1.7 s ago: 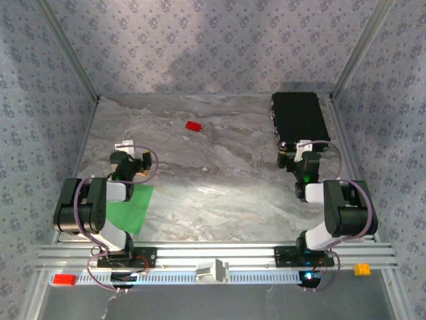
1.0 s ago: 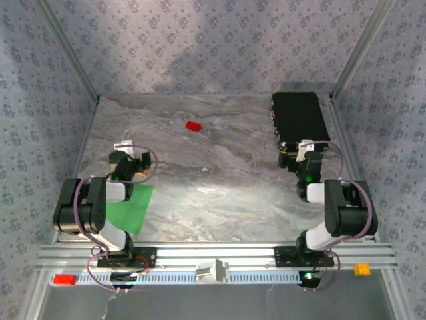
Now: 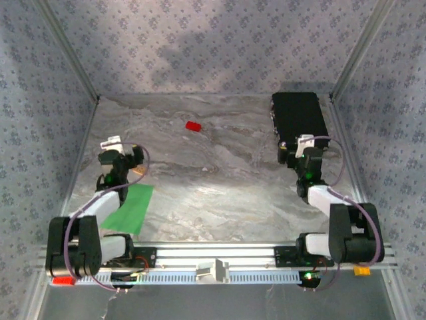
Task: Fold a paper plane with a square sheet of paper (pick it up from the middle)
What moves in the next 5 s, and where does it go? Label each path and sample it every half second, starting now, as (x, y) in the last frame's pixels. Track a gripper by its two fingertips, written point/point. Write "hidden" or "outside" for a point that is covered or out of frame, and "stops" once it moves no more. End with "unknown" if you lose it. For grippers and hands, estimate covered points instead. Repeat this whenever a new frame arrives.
green square paper sheet: (122, 206) (122, 206) (126, 206) (144, 203) (156, 200) (160, 198) (165, 198) (183, 195) (202, 191) (205, 190) (210, 189)
robot's left gripper: (111, 151)/(135, 146) (116, 178)/(132, 161) (128, 209)/(142, 190) (147, 209)/(159, 190) (175, 198)/(189, 181) (157, 187)/(177, 177) (160, 197)/(181, 189) (189, 191)/(208, 182) (193, 187)/(215, 183) (190, 192)/(212, 190) (200, 191)/(223, 187)
robot's right gripper: (284, 148)/(307, 148) (271, 145)/(290, 154) (241, 169)/(259, 175) (239, 174)/(257, 180) (241, 180)/(258, 187) (238, 180)/(254, 186) (230, 184)/(246, 188) (230, 185)/(248, 189) (237, 183)/(255, 190) (235, 186)/(253, 193) (242, 181)/(259, 190)

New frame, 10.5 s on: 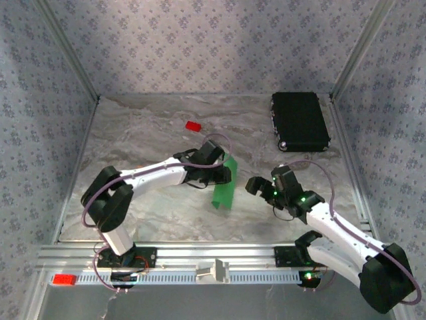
robot's left gripper: (219, 180)/(228, 179) (225, 180)/(230, 176) (221, 183)/(227, 179) (218, 189)/(225, 185) (214, 188)/(225, 184) (211, 188)/(222, 185) (210, 188)/(219, 186) stops
robot's right gripper: (249, 186)/(267, 196) (251, 181)/(268, 192) (246, 183)/(263, 193) (243, 183)/(260, 193) (242, 185)/(259, 195) (241, 186)/(258, 196) (240, 187)/(258, 196) (240, 187)/(257, 196) (239, 186)/(256, 195) (236, 191)/(242, 193) (226, 191)/(227, 192)

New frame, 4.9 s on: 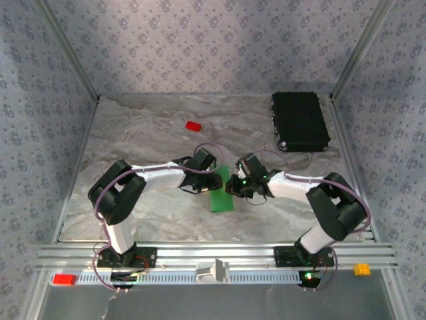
robot's right gripper: (226, 190)/(228, 191) (227, 195)/(227, 195) (227, 196)/(228, 196) (227, 196)/(228, 196) (239, 178)/(241, 179) (253, 189)/(255, 191) (252, 190)/(255, 192) (249, 192)/(252, 194) (247, 194)/(249, 196) (244, 194)/(247, 195) (243, 194)/(245, 195)

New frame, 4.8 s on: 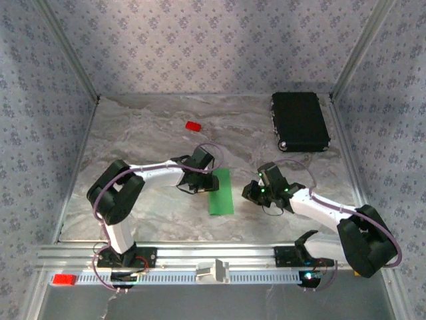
robot's left gripper: (207, 190)/(215, 188) (207, 190)/(215, 189) (207, 190)/(215, 189) (206, 190)/(215, 189) (206, 190)/(215, 189) (208, 176)/(216, 175) (220, 182)/(220, 182) (214, 190)/(215, 190) (214, 185)/(214, 185) (213, 183)/(213, 183) (214, 177)/(214, 177)
robot's right gripper: (244, 194)/(246, 195) (242, 194)/(245, 195) (235, 191)/(236, 192) (226, 188)/(226, 188) stops

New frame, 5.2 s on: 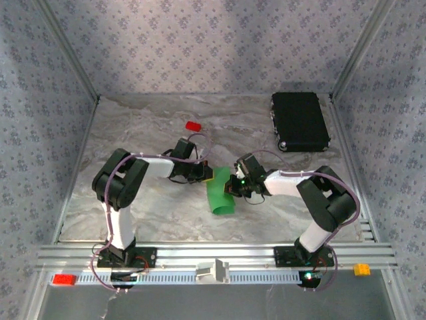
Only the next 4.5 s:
robot's left gripper: (213, 178)/(213, 178) (210, 172)/(210, 172) (209, 168)/(209, 168) (205, 164)/(205, 164) (212, 186)/(212, 185) (214, 190)/(214, 190) (213, 196)/(213, 196) (212, 194)/(213, 194) (216, 198)/(217, 198) (212, 204)/(212, 204)

